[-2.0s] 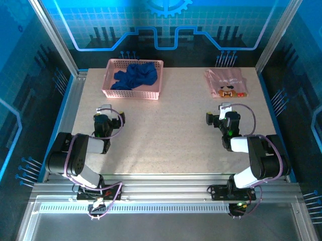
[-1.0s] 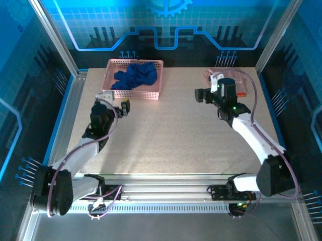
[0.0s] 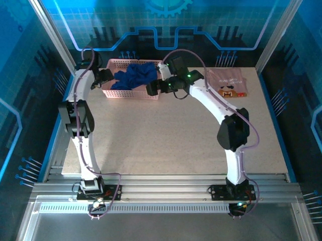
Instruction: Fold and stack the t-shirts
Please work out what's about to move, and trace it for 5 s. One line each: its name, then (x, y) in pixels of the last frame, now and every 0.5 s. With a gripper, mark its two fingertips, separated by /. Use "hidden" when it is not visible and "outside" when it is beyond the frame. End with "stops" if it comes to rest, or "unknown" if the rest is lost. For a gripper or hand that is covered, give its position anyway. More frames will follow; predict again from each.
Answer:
blue t-shirt: (136, 76) (137, 83) (137, 89) (145, 92) (162, 58) (176, 52) (182, 81) (175, 96) (167, 107) stops
pink plastic basket: (133, 79) (137, 85) (140, 90) (147, 93) (133, 88) (109, 85) (88, 88) (85, 86) (86, 84) stops
robot's left gripper: (97, 85)/(109, 79) (101, 94)/(106, 91) (116, 110)/(117, 109) (136, 123)/(137, 121) (132, 118)/(133, 116) (109, 110)/(109, 109) (96, 113)/(96, 112) (98, 104)/(98, 103) (110, 96)/(115, 80) (145, 113)/(155, 104) (145, 126)/(154, 118)
robot's right gripper: (148, 91)/(161, 88) (138, 85)/(151, 84) (136, 89)/(149, 88) (141, 103)/(147, 102) (153, 55)/(154, 55) (198, 25)/(200, 25) (183, 69)/(184, 70) (173, 85)/(174, 86) (149, 87)/(160, 87) (195, 94)/(205, 97) (194, 99)/(201, 102)

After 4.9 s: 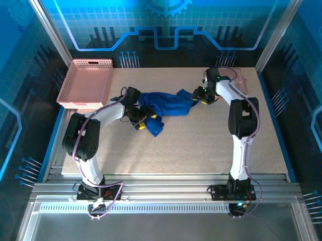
blue t-shirt: (166, 108) (166, 108) (166, 108) (166, 108) (166, 108) (166, 108) (166, 108) (166, 108) (166, 108) (166, 108) (160, 99)
robot's left gripper: (145, 126)/(154, 117) (147, 124)/(154, 118) (147, 123)/(153, 118) (148, 122)/(153, 117) (147, 122)/(152, 119) (147, 123)/(152, 119) (147, 123)/(151, 119) (150, 121)/(150, 121) (150, 120)/(151, 120) (151, 112)/(151, 112) (128, 64)/(128, 64)
robot's right gripper: (194, 99)/(202, 102) (196, 99)/(201, 101) (197, 99)/(202, 102) (198, 100)/(202, 102) (198, 100)/(202, 102) (197, 100)/(202, 102) (197, 100)/(202, 102) (198, 100)/(202, 102) (197, 99)/(201, 101) (199, 99)/(199, 99) (212, 76)/(213, 76)

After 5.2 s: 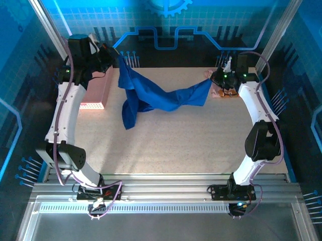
blue t-shirt: (157, 94) (149, 85) (144, 77) (153, 83) (157, 91) (162, 100) (165, 107) (165, 107) (165, 107) (165, 106) (167, 105)
robot's left gripper: (117, 53)/(117, 53) (93, 38)/(93, 38) (85, 13)/(85, 13) (96, 17)/(96, 17) outside (131, 28)/(131, 27) (148, 71)/(159, 63) (131, 125)/(141, 115) (130, 144)/(138, 137) (130, 137)/(132, 137) (134, 119)/(134, 119)
robot's right gripper: (211, 78)/(212, 79) (218, 68)/(219, 68) (222, 62)/(223, 62) (227, 60)/(228, 60) (197, 60)/(197, 60) (213, 91)/(213, 91) (232, 116)/(233, 116) (229, 117)/(229, 117) (225, 120)/(225, 120) (223, 121)/(223, 121) (222, 121)/(222, 121)

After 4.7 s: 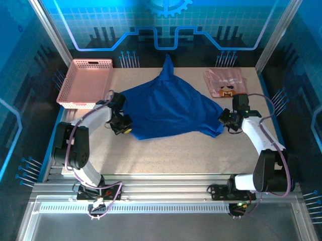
robot's left gripper: (129, 131)/(129, 131) (142, 114)/(142, 114) (144, 109)/(155, 104) (139, 120)/(144, 113) (139, 124)/(143, 118) (141, 122)/(145, 117) (143, 117)/(143, 117) (126, 104)/(126, 104) (114, 127)/(114, 127) (108, 141)/(108, 141) (109, 129)/(109, 129)
robot's right gripper: (222, 121)/(223, 121) (221, 121)/(222, 121) (220, 122)/(221, 122) (220, 123)/(221, 123) (220, 123)/(221, 123) (220, 122)/(220, 122) (221, 122)/(221, 122) (231, 117)/(231, 117) (232, 136)/(232, 136) (225, 146)/(225, 146) (225, 136)/(225, 136)

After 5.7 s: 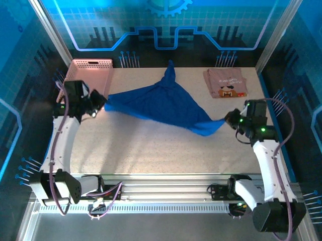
blue t-shirt: (166, 103) (162, 89) (159, 76) (162, 69) (192, 88) (222, 107) (233, 117) (233, 119) (220, 118) (182, 114) (179, 126)
robot's left gripper: (105, 101)/(105, 101) (82, 59)/(82, 59) (76, 30)/(76, 30) outside (25, 21)/(25, 20) (133, 67)/(137, 64) (192, 108)/(201, 105) (204, 116)/(211, 114) (187, 111)/(192, 108) (135, 91)/(141, 88) (142, 92)/(152, 86)
robot's right gripper: (227, 117)/(227, 117) (245, 88)/(245, 89) (246, 65)/(246, 65) (264, 29)/(264, 29) (291, 45)/(291, 45) (249, 72)/(249, 72) (243, 74)/(243, 74) (243, 85)/(243, 85) (247, 83)/(248, 83) (257, 86)/(257, 86) (241, 102)/(242, 102)

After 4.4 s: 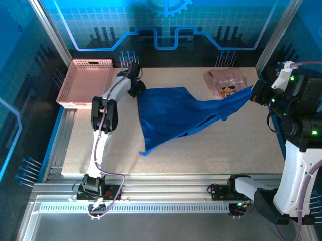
blue t-shirt: (182, 111) (179, 126) (179, 126) (179, 126) (180, 124) (185, 116) (179, 122) (168, 101) (166, 67) (165, 48) (171, 104)
robot's left gripper: (138, 95)/(143, 92) (143, 93)/(153, 87) (144, 153)/(155, 149) (151, 169)/(159, 165) (152, 169)/(154, 168) (143, 121)/(144, 121) (110, 84)/(110, 84) (114, 34)/(114, 34) (107, 10)/(107, 9) (101, 16)/(101, 16) (115, 128)/(116, 128)
robot's right gripper: (256, 85)/(257, 85) (242, 100)/(242, 100) (240, 102)/(240, 102) (238, 102)/(238, 102) (236, 105)/(236, 105) (238, 94)/(238, 94) (256, 85)/(256, 85) (238, 38)/(238, 39) (245, 9)/(245, 10) (242, 26)/(242, 26) (226, 134)/(226, 135)

